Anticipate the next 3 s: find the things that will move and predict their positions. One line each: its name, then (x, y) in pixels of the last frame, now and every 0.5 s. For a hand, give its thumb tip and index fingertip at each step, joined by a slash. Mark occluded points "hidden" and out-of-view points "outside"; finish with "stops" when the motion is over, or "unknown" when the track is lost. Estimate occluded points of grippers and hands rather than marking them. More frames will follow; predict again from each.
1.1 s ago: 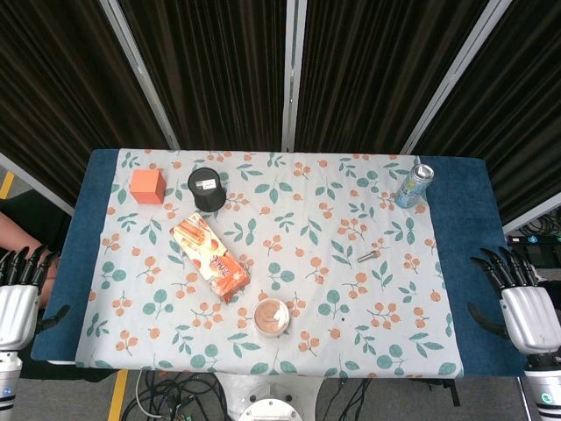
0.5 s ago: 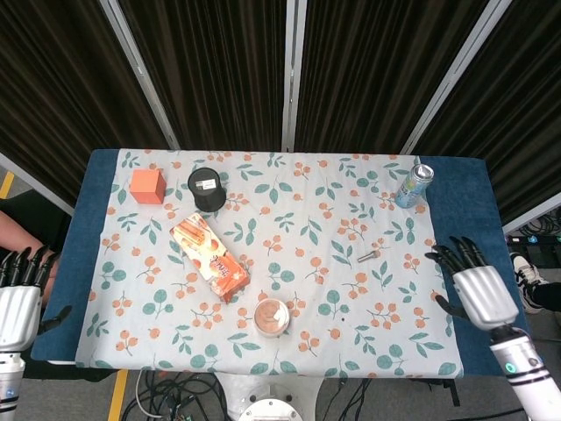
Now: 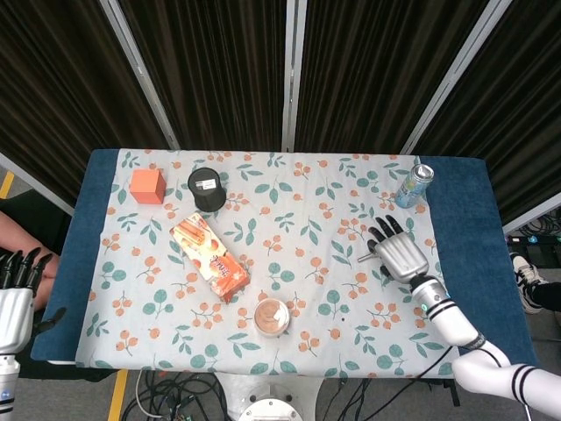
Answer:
right robot hand: (382, 268)/(369, 243) (367, 266)/(354, 245) (361, 264)/(352, 248) (359, 263)/(356, 257) (357, 263)/(354, 256) (363, 261)/(355, 244) (414, 270)/(410, 235)

